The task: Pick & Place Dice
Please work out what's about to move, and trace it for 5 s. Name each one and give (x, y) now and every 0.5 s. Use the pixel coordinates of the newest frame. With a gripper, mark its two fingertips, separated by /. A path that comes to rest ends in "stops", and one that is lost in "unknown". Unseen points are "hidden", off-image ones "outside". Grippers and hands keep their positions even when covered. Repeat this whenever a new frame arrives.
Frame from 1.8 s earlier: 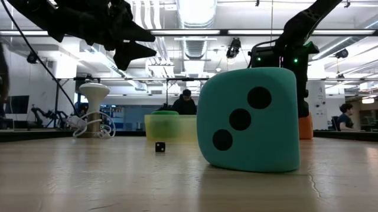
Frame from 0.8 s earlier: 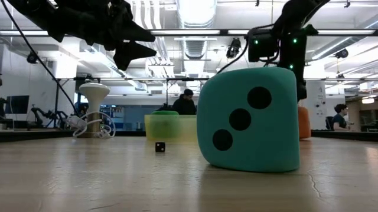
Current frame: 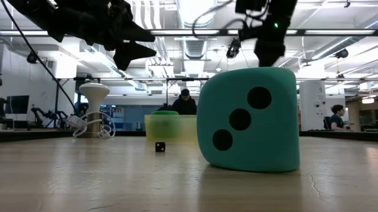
robot's right gripper: (259, 78)/(259, 77) (228, 77)/(228, 76) (215, 92)/(215, 90) (211, 96)/(211, 96) (212, 108)/(211, 107) (211, 110)/(210, 108) (211, 106)/(209, 100) (220, 74)/(221, 71) (282, 54)/(280, 58) (351, 77)/(350, 82) outside

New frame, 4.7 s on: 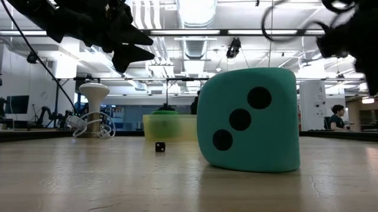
robot's left gripper: (154, 58)/(152, 44) (154, 58)/(152, 45) (154, 58)/(152, 45) (154, 58)/(152, 45) (154, 58)/(152, 45) (154, 58)/(152, 45) (155, 55)/(154, 41) (154, 58)/(152, 46) (151, 63)/(149, 51) (150, 64)/(148, 53) (147, 68)/(144, 58)
robot's right gripper: outside outside outside outside outside outside outside (353, 128)/(354, 128) (294, 106)/(295, 107) (235, 94)/(235, 95) (199, 95)/(200, 95)

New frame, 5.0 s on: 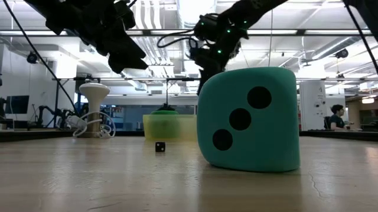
robot's left gripper: (147, 68)/(144, 58) (147, 69)/(144, 58) (147, 69)/(144, 58) (147, 69)/(144, 58) (147, 69)/(144, 58) (147, 69)/(144, 58) (147, 69)/(144, 59) (145, 71)/(142, 61) (145, 71)/(143, 61) (145, 71)/(142, 61) (143, 82)/(137, 70)
robot's right gripper: (199, 95)/(200, 95) (191, 106)/(192, 106) (192, 105)/(193, 106) (193, 106)/(193, 106) (192, 107)/(195, 108) (192, 107)/(194, 108) (190, 106)/(191, 106) (193, 112)/(194, 110) (192, 111)/(193, 110) (189, 87)/(191, 87) (235, 25)/(235, 31)

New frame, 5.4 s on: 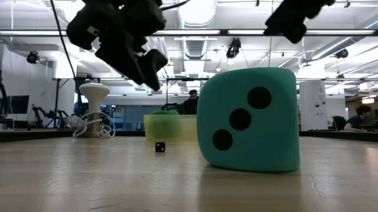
small black die: (160, 147) (160, 147) (160, 147) (160, 147) (160, 147) (160, 147) (160, 147) (160, 147) (156, 136) (151, 118) hidden
robot's left gripper: (156, 90)/(140, 84) (162, 112)/(146, 108) (160, 118)/(152, 113) (164, 130)/(158, 128) (168, 140)/(163, 141) (164, 142)/(159, 144) (163, 143)/(159, 145) (163, 153)/(159, 155) (151, 158)/(149, 158) (166, 89)/(165, 88) (181, 62)/(182, 61)
robot's right gripper: (267, 27)/(265, 34) (261, 34)/(260, 40) (259, 38)/(259, 42) (259, 39)/(259, 43) (260, 40)/(259, 43) (260, 40)/(259, 43) (260, 40)/(259, 43) stops

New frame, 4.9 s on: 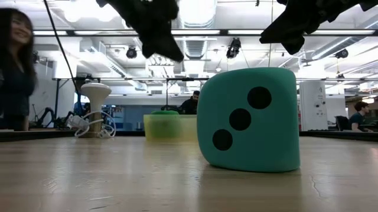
robot's left gripper: (181, 59)/(181, 58) (183, 81)/(185, 80) (190, 99)/(192, 98) (186, 102)/(188, 102) (186, 103)/(189, 102) (185, 103)/(191, 101) (180, 104)/(191, 102) (183, 104)/(192, 101) (183, 104)/(193, 100) (181, 103)/(190, 101) (178, 106)/(187, 103)

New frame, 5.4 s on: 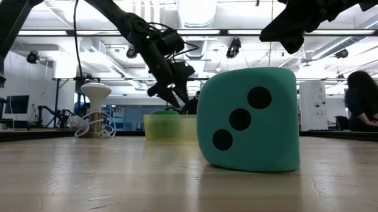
large teal foam die: (249, 120) (249, 120) (249, 120) (249, 120) (249, 120) (249, 120) (249, 120) (249, 120) (245, 120) (240, 120) (234, 120)
robot's left gripper: (178, 107)/(188, 104) (178, 108)/(186, 106) (184, 76)/(182, 65) (193, 27)/(175, 23) (197, 40)/(180, 39) (157, 53)/(153, 49) (135, 48)/(136, 39) (133, 45)/(134, 36) stops
robot's right gripper: (262, 36)/(261, 39) (262, 36)/(261, 39) (263, 37)/(262, 40) (263, 37)/(262, 41) (260, 56)/(259, 59) (283, 31)/(276, 35) (285, 25)/(257, 27) (308, 47)/(264, 46) (315, 51)/(266, 46) (298, 97)/(252, 77) (274, 139)/(247, 119)

